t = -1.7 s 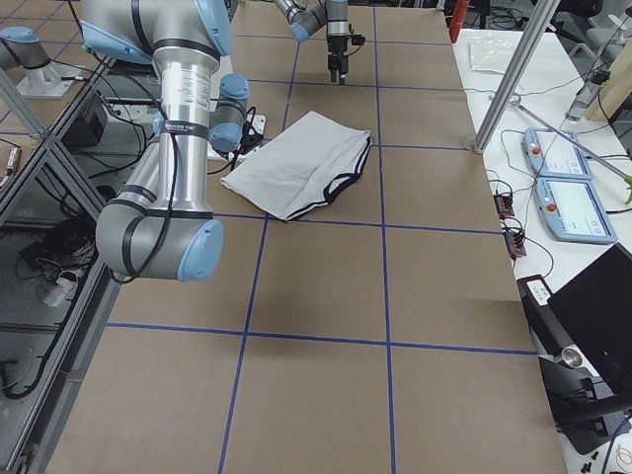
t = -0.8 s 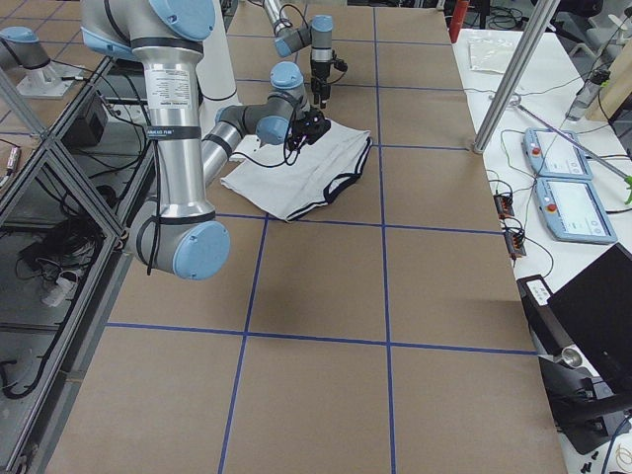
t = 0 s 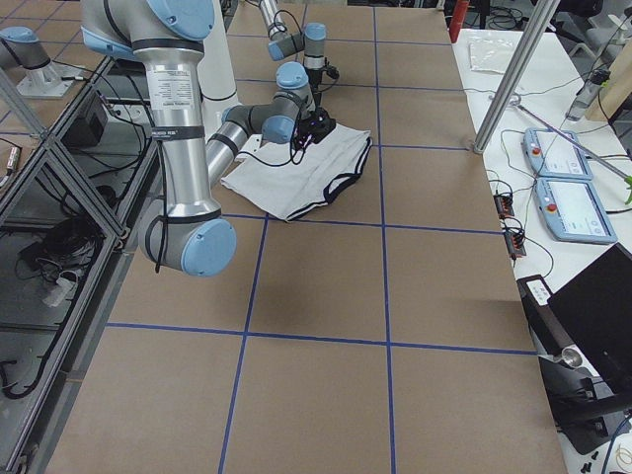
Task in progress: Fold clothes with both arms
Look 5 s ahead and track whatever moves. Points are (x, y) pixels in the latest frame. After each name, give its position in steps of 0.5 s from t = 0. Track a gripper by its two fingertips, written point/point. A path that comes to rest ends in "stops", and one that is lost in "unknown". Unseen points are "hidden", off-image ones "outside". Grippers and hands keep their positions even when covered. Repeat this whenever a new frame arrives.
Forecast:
grey shirt with black trim: (299, 165) (299, 165) (300, 164) (302, 162) (320, 157) (345, 149) (363, 145) stops
robot's left gripper: (309, 110)/(314, 115) (308, 112)/(313, 116) (309, 114)/(312, 117) (314, 113)/(314, 113) (342, 104)/(342, 105) (386, 105)/(386, 106) (416, 112)/(416, 112) (417, 108)/(420, 110) (394, 92)/(398, 94) (385, 85)/(389, 87) (384, 85)/(389, 87)
robot's right gripper: (323, 134)/(305, 151) (323, 134)/(305, 151) (323, 134)/(305, 151) (323, 134)/(305, 151) (323, 136)/(305, 152) (326, 134)/(307, 151) (331, 126)/(313, 143) (335, 135)/(321, 153) (347, 145)/(340, 163) (357, 148)/(353, 165) (360, 152)/(359, 168)

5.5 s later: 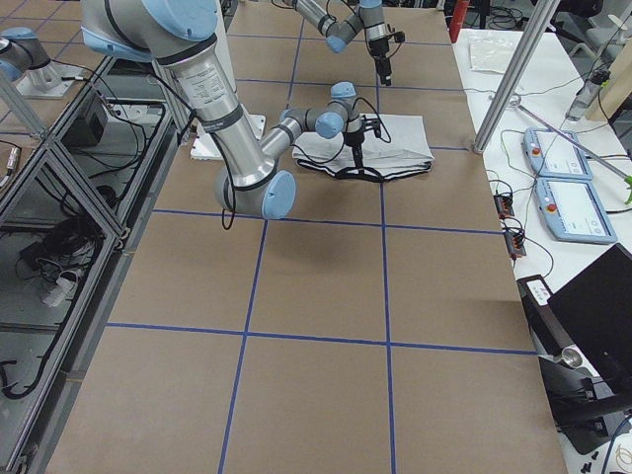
robot's right gripper: (362, 162)/(364, 176) (365, 161)/(366, 176) (351, 150)/(343, 165) (332, 145)/(317, 158) (324, 144)/(307, 154) (313, 146)/(296, 156) (308, 151)/(292, 160) (308, 152)/(292, 161) (308, 153)/(295, 161) (306, 155)/(298, 160) (303, 155)/(301, 156)

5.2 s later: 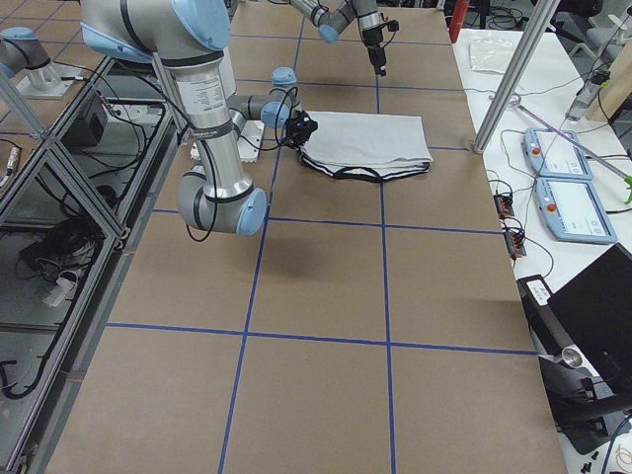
grey shirt with black trim: (362, 146) (359, 147) (357, 147) (357, 147) (357, 147) (357, 147) (350, 145) (343, 143) (349, 144) (355, 145) (360, 146)
robot's left gripper: (379, 75)/(384, 77) (352, 84)/(359, 84) (315, 100)/(323, 101) (292, 109)/(301, 112) (291, 112)/(298, 114) (294, 114)/(295, 115) (292, 106)/(292, 106) (293, 83)/(294, 83) (329, 82)/(329, 82) (358, 89)/(359, 90) (384, 96)/(385, 96)
robot's right gripper: (303, 152)/(301, 153) (298, 150)/(297, 151) (295, 149)/(293, 150) (294, 149)/(293, 150) (294, 149)/(292, 150) (294, 148)/(292, 149) (291, 147)/(290, 148) (291, 130)/(289, 131) (327, 123)/(325, 125) (358, 131)/(356, 132) (384, 137)/(382, 139)

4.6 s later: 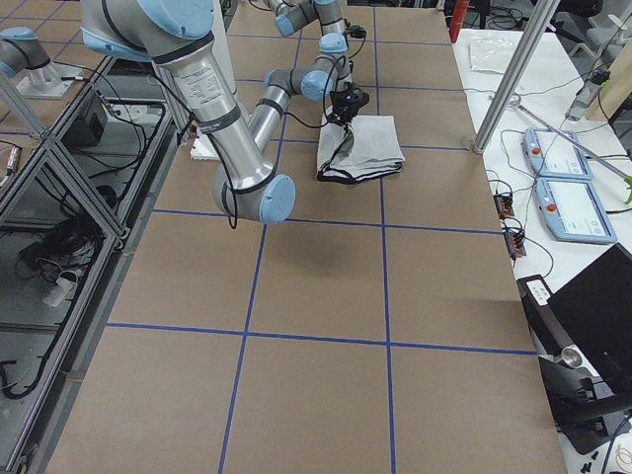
robot's left gripper: (361, 90)/(362, 91) (387, 97)/(388, 97) (403, 90)/(412, 93) (407, 85)/(415, 88) (388, 105)/(389, 106) (364, 130)/(365, 130) (383, 141)/(383, 141) (411, 133)/(411, 133) (407, 121)/(407, 121) (378, 125)/(378, 125) (375, 128)/(375, 128)
robot's right gripper: (361, 131)/(359, 132) (387, 139)/(385, 141) (421, 147)/(410, 162) (428, 154)/(417, 171) (429, 165)/(419, 183) (429, 172)/(422, 191) (428, 176)/(421, 195) (426, 180)/(418, 199) stops

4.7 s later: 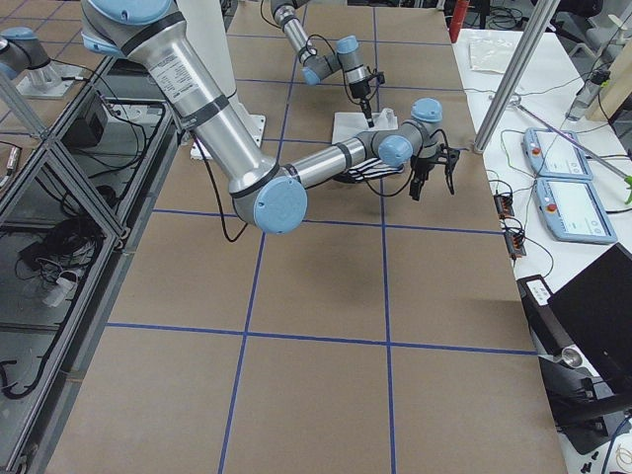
robot's left gripper: (373, 127)/(373, 127) (387, 125)/(387, 125) (414, 117)/(414, 117) (421, 101)/(421, 101) (414, 68)/(414, 68) (408, 28)/(407, 29) (395, 2)/(390, 9) outside/(388, 0) outside stops
robot's right gripper: (424, 181)/(416, 199) (422, 179)/(414, 198) (417, 181)/(409, 199) (418, 182)/(410, 201) (422, 209)/(421, 233) (421, 255)/(427, 284) (406, 277)/(411, 310) (392, 276)/(395, 310) (388, 278)/(391, 311) (384, 269)/(386, 302) (376, 272)/(378, 304)

